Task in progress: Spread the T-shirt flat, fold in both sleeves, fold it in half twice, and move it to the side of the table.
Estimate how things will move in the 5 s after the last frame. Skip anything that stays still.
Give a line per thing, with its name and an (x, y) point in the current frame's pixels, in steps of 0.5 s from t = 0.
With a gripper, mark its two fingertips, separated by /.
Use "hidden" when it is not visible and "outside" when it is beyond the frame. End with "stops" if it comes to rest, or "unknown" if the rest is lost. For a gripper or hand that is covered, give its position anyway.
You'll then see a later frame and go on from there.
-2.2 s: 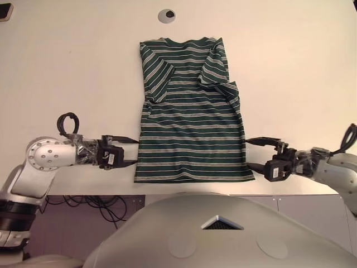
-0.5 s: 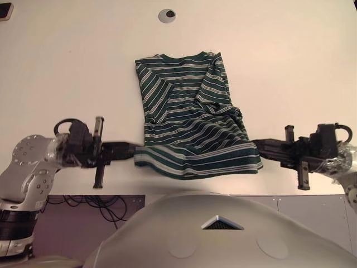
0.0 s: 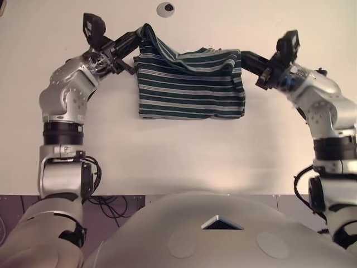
green striped T-shirt: (189, 82) (189, 83) (190, 80) (185, 87) (173, 114) (176, 119) (176, 119) (181, 117) (181, 116) stops
left gripper: (144, 35)/(145, 38) (147, 47)/(148, 50) (134, 24)/(141, 28) (168, 91)/(169, 94) (151, 83)/(152, 86) (144, 79)/(146, 83) (129, 128)/(133, 143) (152, 132)/(151, 150) (154, 143)/(153, 152) (153, 137)/(152, 153) (166, 149)/(161, 164)
right gripper: (237, 55)/(235, 58) (224, 59)/(223, 62) (245, 36)/(236, 42) (215, 82)/(214, 84) (191, 149)/(192, 151) (190, 145)/(191, 149) (220, 138)/(221, 154) (200, 140)/(208, 155) (198, 141)/(203, 147) stops

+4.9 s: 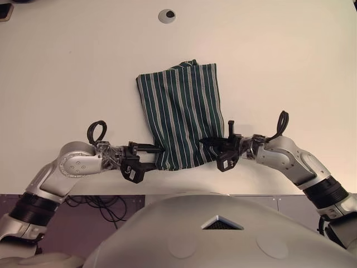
green striped T-shirt: (182, 115) (182, 114) (186, 117) (188, 117) (186, 110) (184, 103) stops
left gripper: (166, 149)/(160, 166) (167, 150)/(164, 156) (161, 123)/(161, 129) (155, 97)/(157, 104) (148, 75)/(154, 83) (141, 53)/(151, 61) (143, 50)/(154, 59) (151, 58)/(160, 68) (156, 67)/(166, 76) (153, 65)/(163, 75) (153, 65)/(163, 75)
right gripper: (199, 140)/(203, 144) (199, 141)/(203, 145) (206, 130)/(207, 134) (210, 119)/(210, 123) (208, 103)/(207, 108) (206, 88)/(204, 94) (208, 87)/(205, 93) (211, 96)/(209, 102) (209, 106)/(207, 111) (209, 108)/(208, 111) (214, 106)/(206, 116)

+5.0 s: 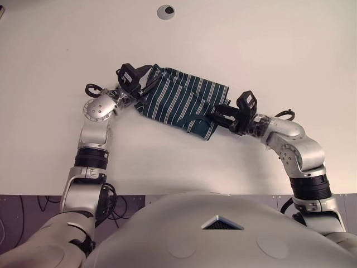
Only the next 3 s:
green striped T-shirt: (184, 101) (184, 101) (187, 95) (189, 88) (190, 84) (190, 84) (200, 74)
left gripper: (153, 65)/(163, 75) (153, 64)/(163, 75) (155, 68)/(163, 79) (157, 66)/(165, 78) (157, 65)/(165, 78) (157, 48)/(165, 53) (139, 34)/(142, 35)
right gripper: (214, 106)/(206, 116) (206, 108)/(204, 112) (216, 79)/(215, 82) (226, 75)/(224, 78) (242, 74)/(235, 75) (191, 70)/(190, 73) (195, 60)/(194, 63)

